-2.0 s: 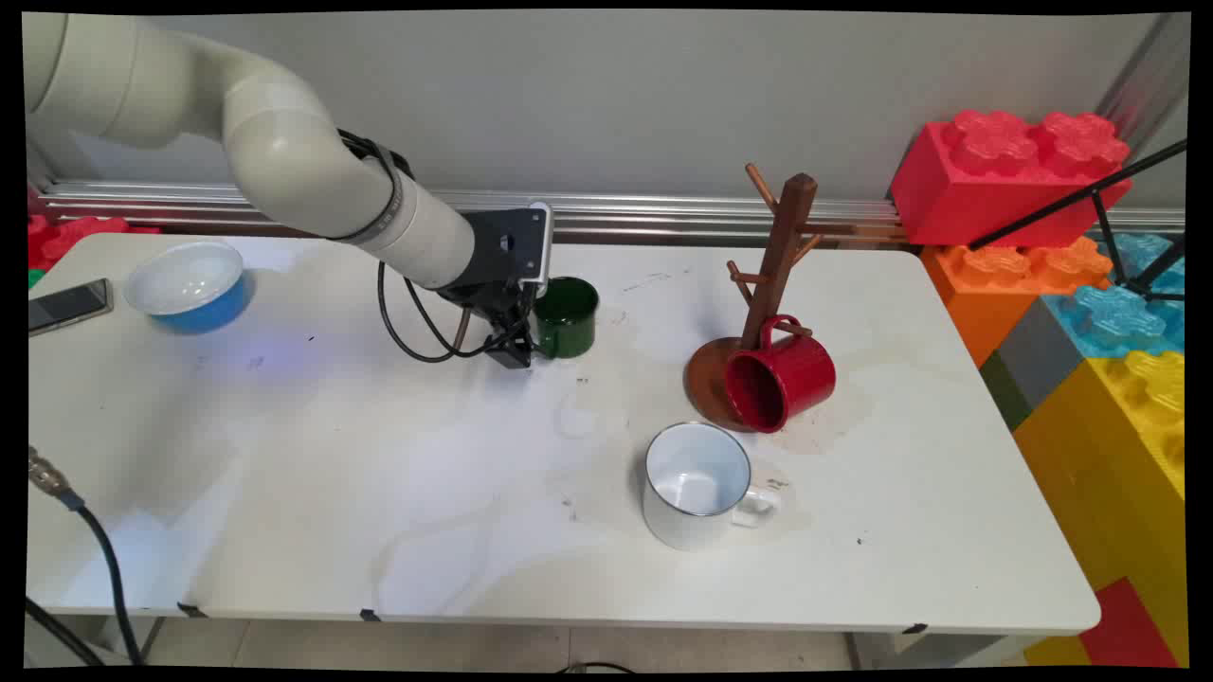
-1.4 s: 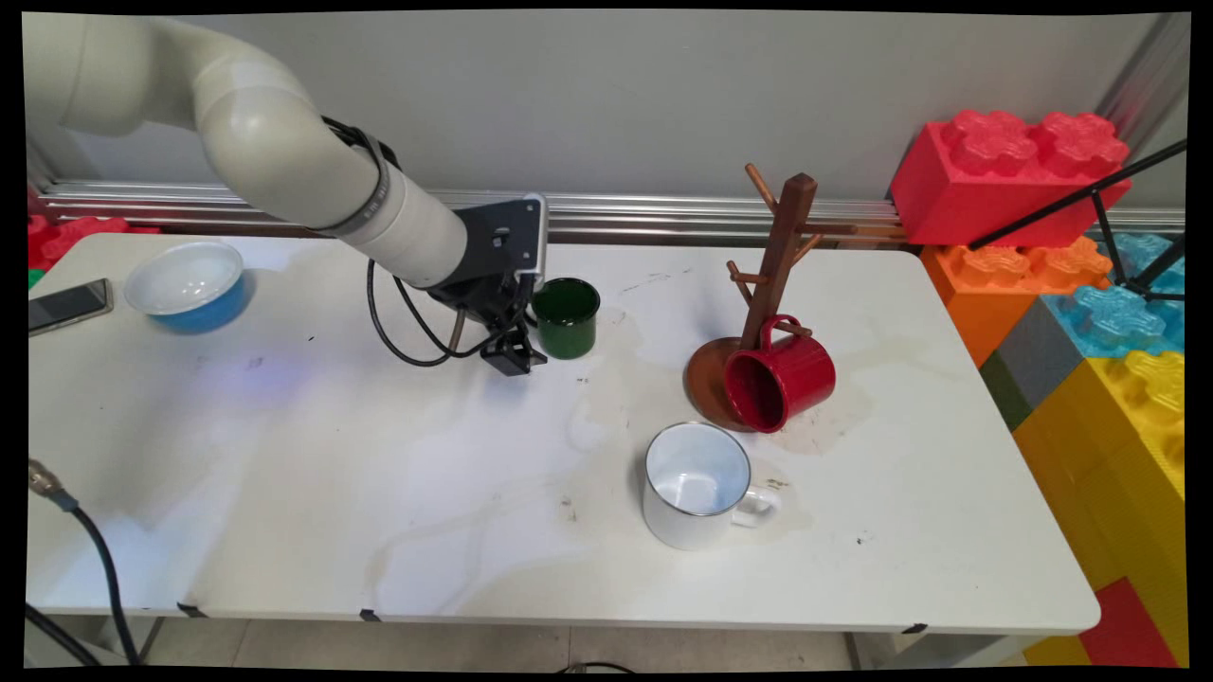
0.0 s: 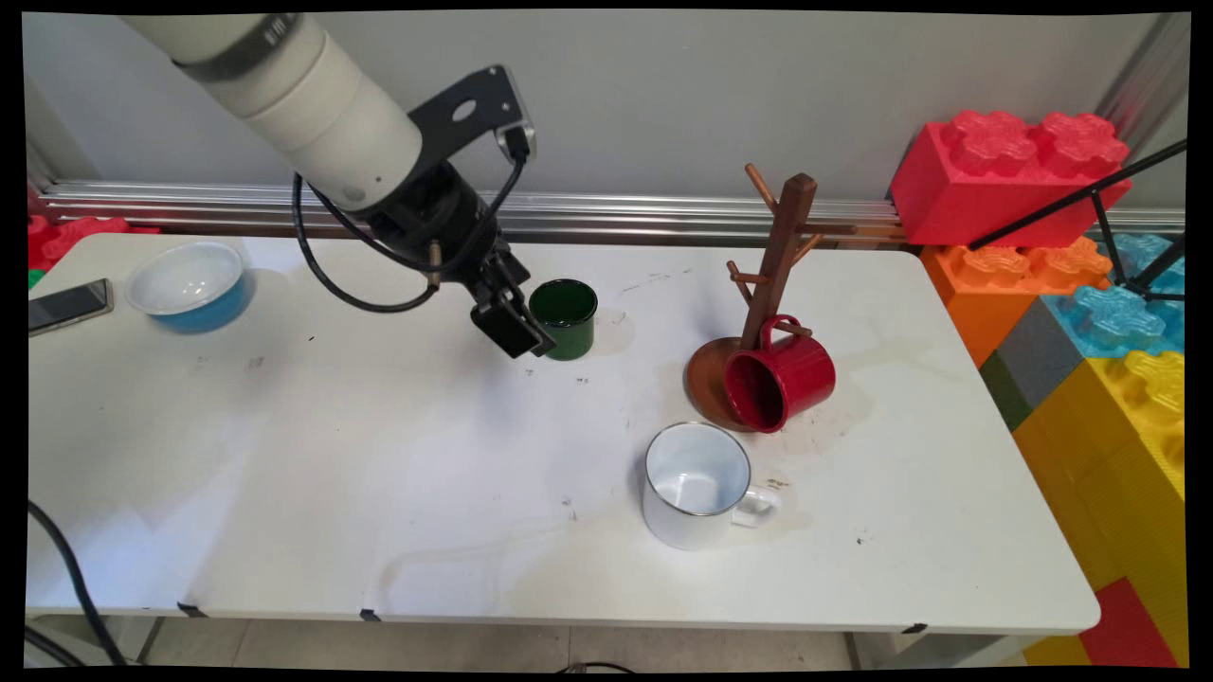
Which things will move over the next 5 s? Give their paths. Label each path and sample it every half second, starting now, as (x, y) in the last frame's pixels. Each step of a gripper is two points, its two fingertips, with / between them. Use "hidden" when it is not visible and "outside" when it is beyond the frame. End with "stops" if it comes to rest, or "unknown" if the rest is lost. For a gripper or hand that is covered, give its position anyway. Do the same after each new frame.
robot gripper: (546, 350)/(550, 305) (596, 336)/(586, 307) (655, 345)/(635, 327) (716, 359)/(687, 352) (765, 377)/(730, 377) (788, 389)/(749, 386) (806, 395)/(762, 389) (820, 399)/(773, 392) (834, 393)/(784, 387) (847, 383)/(794, 381) (850, 381)/(795, 380)

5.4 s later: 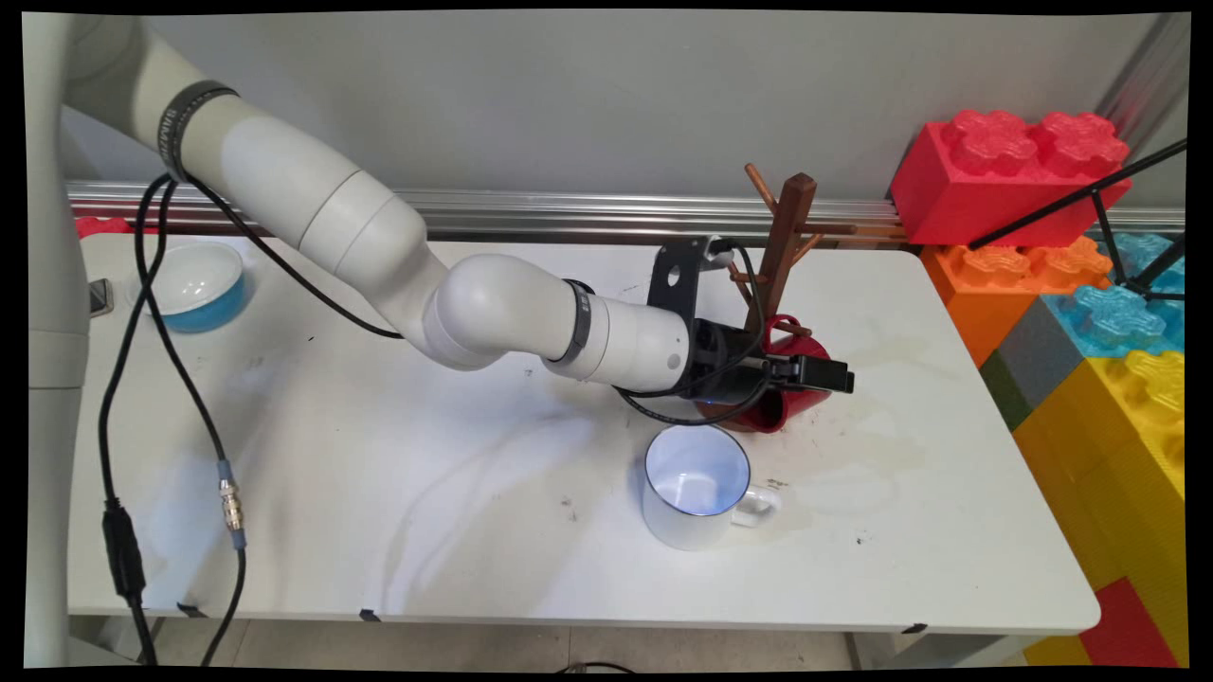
red mug: (781, 379) (781, 379) (781, 379) (788, 376) (793, 375) (788, 380) (792, 382) (802, 380) (815, 384) (832, 395) (847, 394)
robot gripper: (853, 379)/(796, 379) (847, 379)/(792, 379) (839, 381)/(790, 380) (820, 385)/(794, 383) (804, 389)/(796, 387) (798, 394)/(791, 392) (801, 395)/(793, 393) (810, 393)/(802, 391) (822, 396)/(814, 394) (838, 407)/(831, 403) (855, 407)/(846, 403)

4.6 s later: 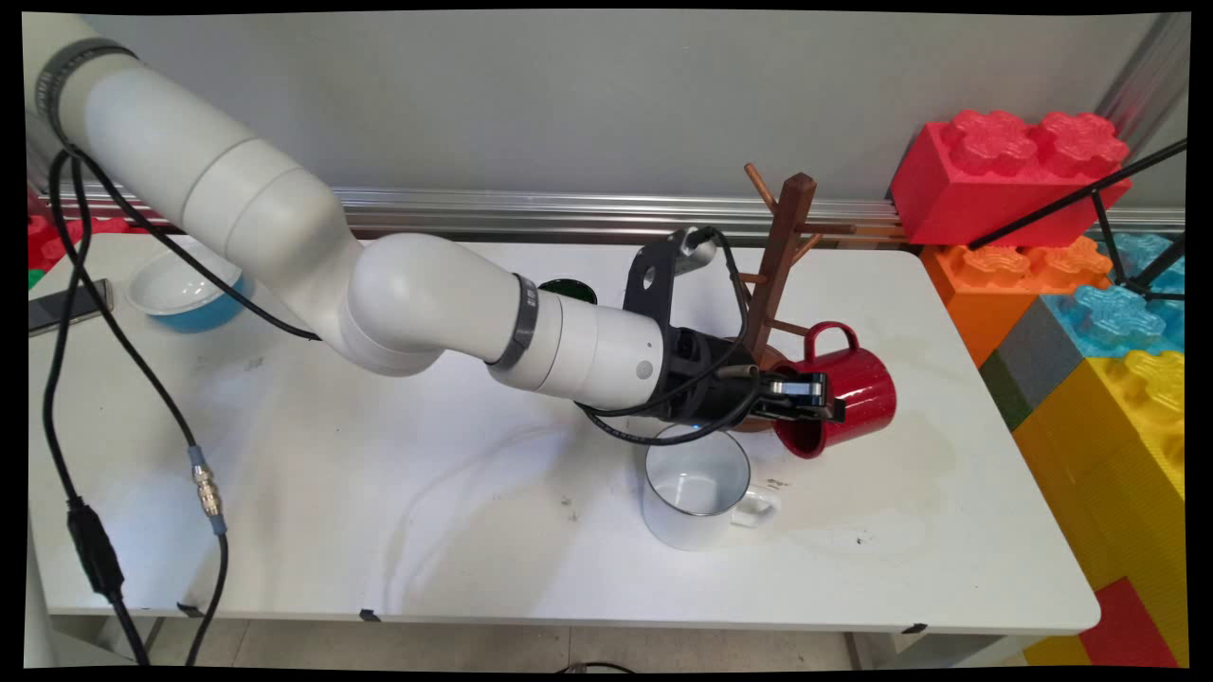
red mug: (836, 398) (848, 391) (846, 378) (832, 369) (808, 369) (771, 359) (718, 338) (660, 324) (600, 313) (562, 313) (530, 332)
robot gripper: (841, 409)/(834, 405) (855, 404)/(846, 400) (853, 391)/(844, 387) (839, 388)/(830, 383) (815, 391)/(807, 386) (777, 384)/(770, 378) (721, 363)/(716, 358) (660, 349)/(658, 344) (601, 338)/(601, 333) (567, 340)/(567, 334) (538, 360)/(538, 352)

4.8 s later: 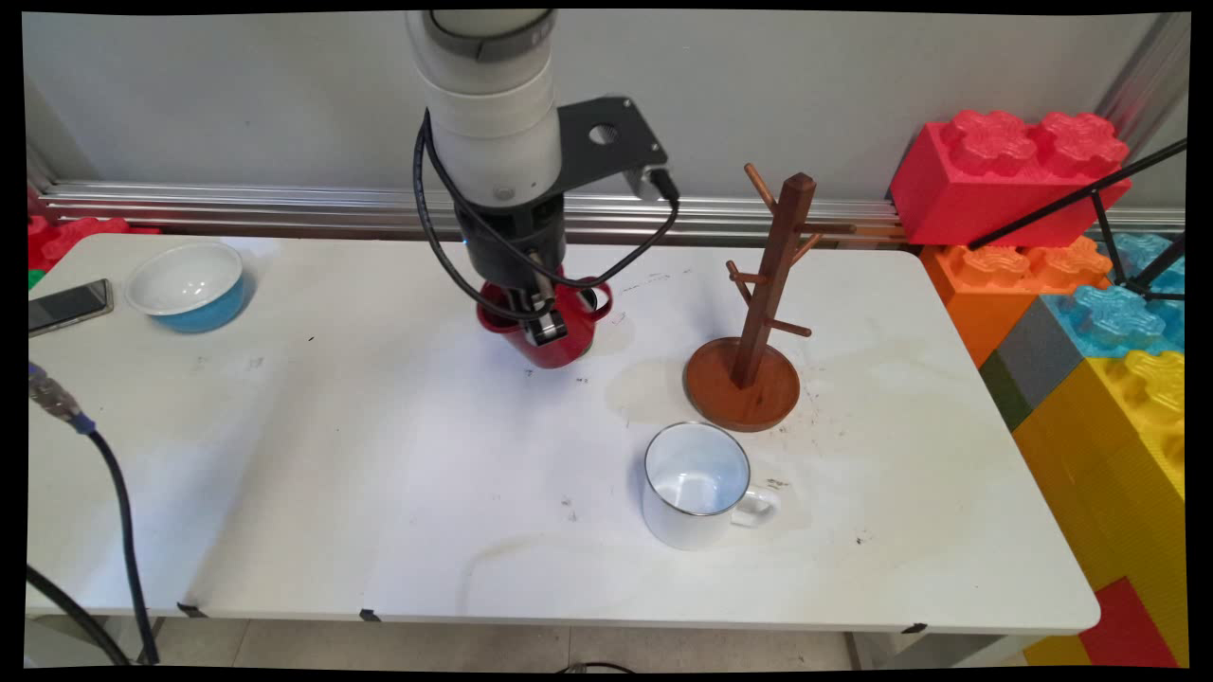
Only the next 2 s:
red mug: (542, 316) (512, 355) (497, 376) (482, 394) (468, 413)
robot gripper: (550, 345)/(550, 337) (519, 382)/(519, 375) (505, 403)/(505, 395) (491, 422)/(491, 414) (478, 441)/(478, 434)

